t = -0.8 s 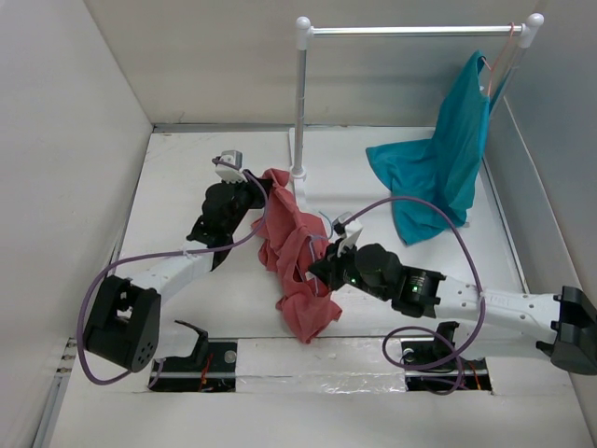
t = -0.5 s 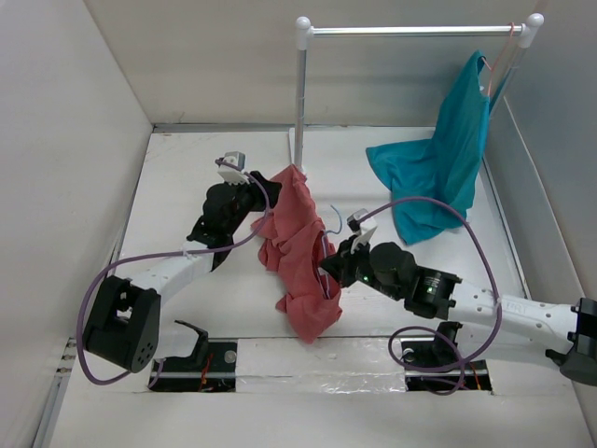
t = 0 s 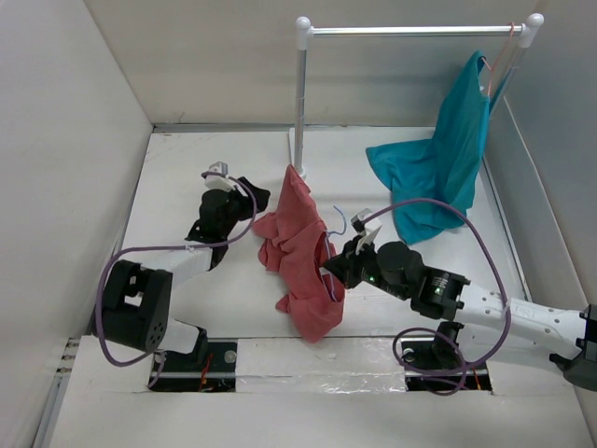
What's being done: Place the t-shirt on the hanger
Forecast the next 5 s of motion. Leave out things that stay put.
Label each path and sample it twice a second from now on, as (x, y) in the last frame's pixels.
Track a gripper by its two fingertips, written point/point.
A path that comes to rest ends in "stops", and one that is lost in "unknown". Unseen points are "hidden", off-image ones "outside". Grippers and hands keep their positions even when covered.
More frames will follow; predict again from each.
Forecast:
red t-shirt: (300, 256) (301, 260) (303, 263) (302, 263) (301, 258) (301, 248) (325, 230) (350, 213) (378, 192) (409, 169) (416, 154)
light blue wire hanger: (319, 240) (315, 250) (314, 257) (314, 257) (318, 256) (328, 245) (354, 194) (381, 146) (418, 114) (458, 84) (470, 72)
robot's left gripper: (251, 197)/(267, 191) (265, 196)/(272, 181) (265, 199)/(267, 180) (274, 183)/(274, 179) (250, 181)/(249, 179) (226, 159)/(227, 157) (223, 132)/(224, 131) (223, 161)/(228, 155) (229, 165)/(240, 165) (233, 194)/(246, 199) (243, 213)/(257, 217)
robot's right gripper: (324, 262)/(324, 262) (320, 274)/(320, 274) (320, 280)/(320, 280) (316, 282)/(316, 282) (324, 279)/(324, 279) (339, 276)/(339, 276) (370, 218)/(370, 218) (398, 169)/(398, 169) (428, 126)/(428, 126) (461, 79)/(461, 79) (462, 74)/(462, 74)

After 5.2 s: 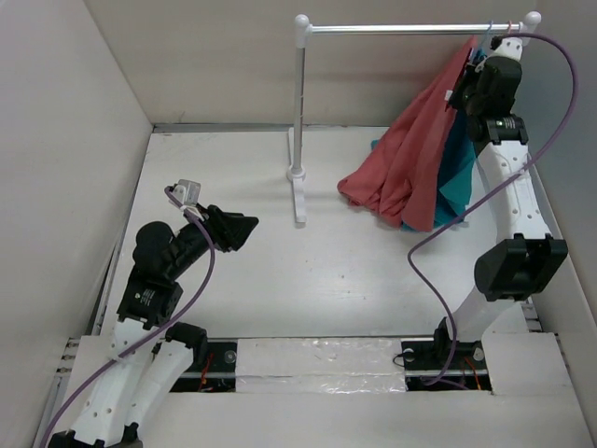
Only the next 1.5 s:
robot's left gripper: (244, 214)/(258, 217) (244, 214)/(257, 217) (243, 213)/(259, 215) (188, 193)/(211, 201)
robot's right gripper: (456, 89)/(456, 89) (457, 93)/(466, 96) (453, 106)/(486, 112) (498, 228)/(536, 217)

